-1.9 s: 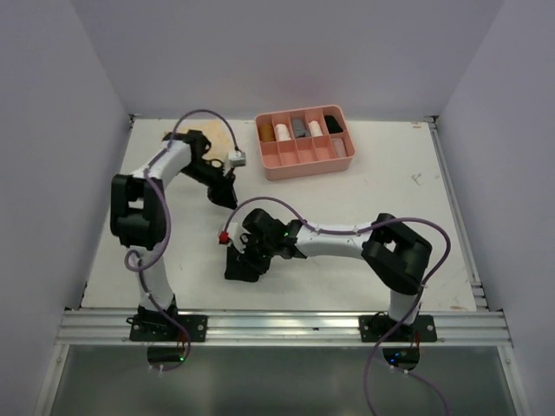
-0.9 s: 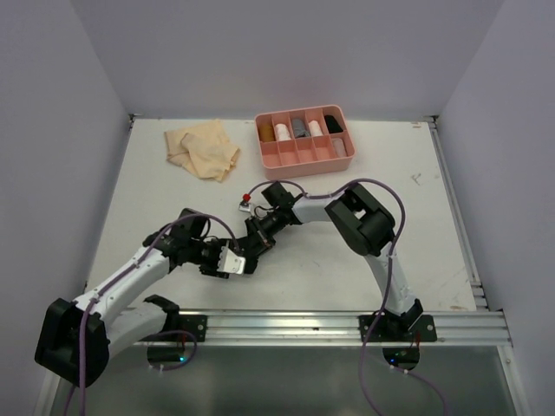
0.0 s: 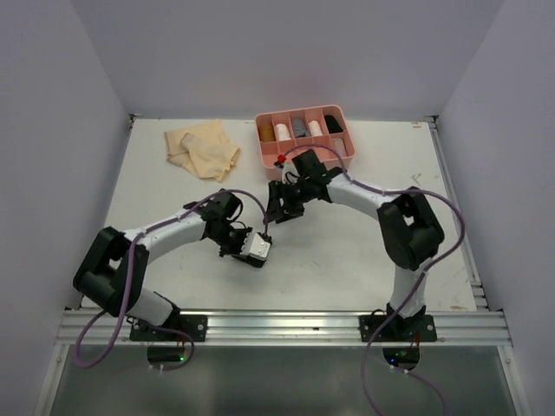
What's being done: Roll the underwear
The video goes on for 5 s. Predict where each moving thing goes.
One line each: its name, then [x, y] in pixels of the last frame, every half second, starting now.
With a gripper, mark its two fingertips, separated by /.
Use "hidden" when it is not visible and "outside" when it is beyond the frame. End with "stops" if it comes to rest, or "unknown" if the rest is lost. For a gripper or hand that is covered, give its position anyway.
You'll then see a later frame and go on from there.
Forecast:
black underwear: [251, 251] [252, 254] [252, 259] [249, 261] [244, 261] [244, 258] [247, 257] [252, 254] [257, 255] [253, 267] [251, 271]
robot's left gripper: [246, 258]/[246, 259] [253, 254]/[253, 254] [250, 263]/[250, 263] [248, 263]/[248, 264] [216, 197]/[217, 205] [227, 244]/[224, 261] [243, 250]/[240, 263] [252, 252]/[250, 257] [258, 249]/[257, 253] [252, 265]/[252, 267] [250, 267]/[250, 269]
robot's right gripper: [264, 223]/[275, 223] [279, 232]/[289, 222] [255, 270]/[260, 250] [254, 268]/[254, 265] [249, 264]/[251, 260] [248, 261]/[250, 259] [248, 261]/[250, 259] [262, 253]/[272, 246] [274, 252]/[285, 235] [263, 274]/[270, 252] [254, 280]/[260, 258]

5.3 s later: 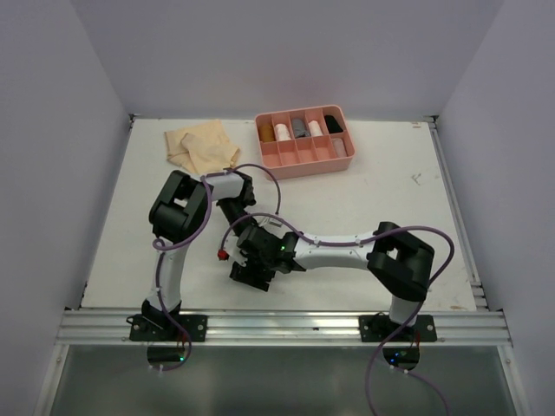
black underwear: [250, 274] [249, 272] [278, 221] [309, 132] [306, 146] [321, 150] [322, 150] [324, 150] [324, 149] [324, 149] hidden
beige underwear: [204, 150] [204, 150] [204, 150] [204, 150] [204, 150] [204, 150] [204, 150] [204, 150] [204, 150] [204, 150] [208, 163]
robot's left gripper: [250, 268]/[250, 270] [248, 265]/[248, 269] [237, 161]/[243, 182] [195, 120]/[220, 139] [186, 137]/[213, 149] [184, 143]/[212, 155] [185, 147]/[212, 158] [186, 154]/[213, 165] [188, 153]/[214, 162] [198, 142]/[217, 150] [210, 178]/[212, 180]
robot's right gripper: [255, 284]/[260, 262] [256, 277]/[258, 270] [285, 264]/[289, 257] [318, 136]/[327, 134] [326, 148]/[333, 145] [330, 152]/[337, 149] [322, 157]/[329, 155] [321, 159]/[328, 159] [317, 151]/[334, 151] [324, 130]/[348, 130] [319, 167]/[336, 165]

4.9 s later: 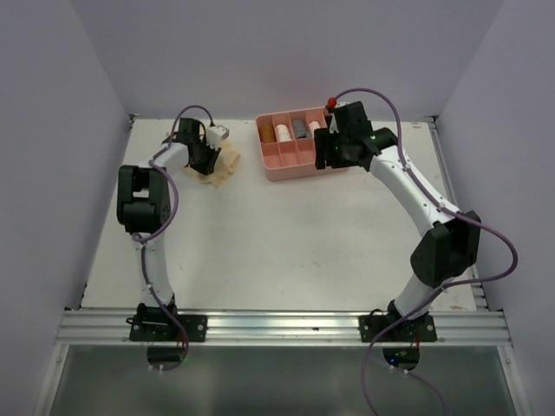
beige underwear: [206, 157] [223, 206] [229, 223] [229, 223] [229, 224] [234, 224] [248, 224] [259, 229] [266, 233] stops
robot's left gripper: [209, 171]/[213, 173] [232, 225]/[240, 239] [178, 174]/[195, 180] [166, 189]/[182, 191] [166, 190]/[183, 192] [170, 190]/[185, 193] [189, 184]/[201, 188] [200, 198]/[200, 216] [218, 240]/[214, 253] [222, 218]/[217, 230] [218, 209]/[217, 222]
robot's right gripper: [317, 164]/[337, 162] [315, 178]/[320, 177] [232, 189]/[245, 184] [215, 203]/[230, 197] [217, 207]/[223, 204] [225, 196]/[225, 196] [252, 215]/[252, 215] [280, 232]/[280, 232] [290, 242]/[298, 233] [297, 246]/[303, 241] [300, 261]/[312, 260]

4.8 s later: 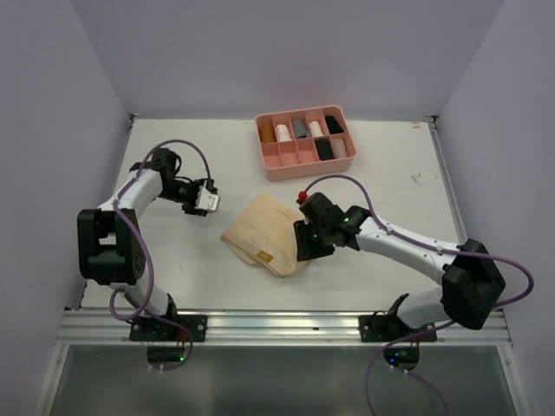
beige underwear: [269, 236] [268, 235] [268, 234] [270, 235] [273, 238] [281, 233] [291, 199] [291, 184] [287, 248] stops
robot's left gripper: [218, 196]/[214, 212] [221, 224]/[223, 231] [227, 231]/[230, 233] [225, 231]/[229, 233] [222, 228]/[228, 232] [237, 235]/[237, 235] [244, 175]/[244, 175] [242, 159]/[242, 159] [216, 216]/[221, 221] [245, 217]/[246, 218] [265, 214]/[266, 214]
robot's right gripper: [299, 258]/[309, 256] [301, 267]/[314, 268] [290, 263]/[296, 265] [297, 259]/[297, 259] [304, 267]/[304, 267] [311, 261]/[311, 261] [332, 196]/[332, 196] [333, 186]/[333, 186] [345, 240]/[349, 241] [331, 248]/[331, 248] [315, 274]/[315, 274]

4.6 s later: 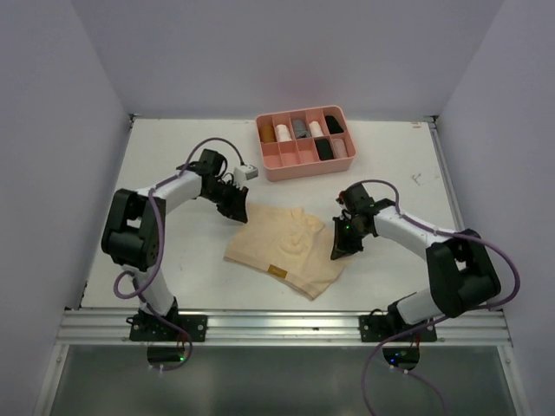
beige underwear: [287, 248] [288, 248] [289, 248] [288, 248] [285, 250] [284, 250] [284, 250] [284, 250] [284, 249] [283, 245] [281, 238]
robot's left gripper: [247, 220]/[248, 221] [276, 206]/[278, 209] [257, 196]/[261, 202] [256, 245]/[258, 248] [256, 218]/[259, 223] [267, 169]/[268, 181] [280, 188]/[278, 199] [281, 187]/[279, 198] [281, 196]/[280, 198] [282, 186]/[282, 186] [263, 186]/[263, 186]
robot's right gripper: [332, 257]/[332, 257] [301, 277]/[301, 277] [304, 242]/[304, 242] [303, 262]/[303, 262] [286, 257]/[289, 257] [318, 208]/[330, 207] [322, 202]/[331, 200] [321, 208]/[328, 207] [326, 209]/[326, 209] [327, 192]/[327, 192] [311, 195]/[311, 195]

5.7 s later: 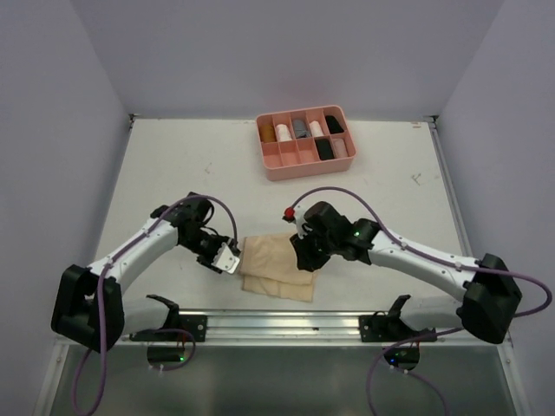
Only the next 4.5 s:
beige underwear: [279, 267] [279, 267] [274, 244] [274, 243] [271, 238] [274, 230] [276, 227] [276, 226] [278, 226] [286, 229]
robot's left gripper: [236, 255]/[229, 268] [256, 241]/[256, 243] [250, 246]/[251, 247] [255, 216]/[259, 221] [251, 239]/[254, 242] [264, 231]/[269, 237] [278, 250]/[285, 258] [278, 253]/[279, 254] [290, 247]/[290, 247] [291, 243]/[291, 243]
robot's right gripper: [298, 266]/[302, 263] [303, 262]/[303, 262] [286, 209]/[286, 209] [289, 239]/[289, 239] [292, 250]/[292, 250] [293, 233]/[293, 233] [291, 253]/[291, 253] [290, 255]/[290, 255] [291, 256]/[291, 256] [296, 252]/[296, 252]

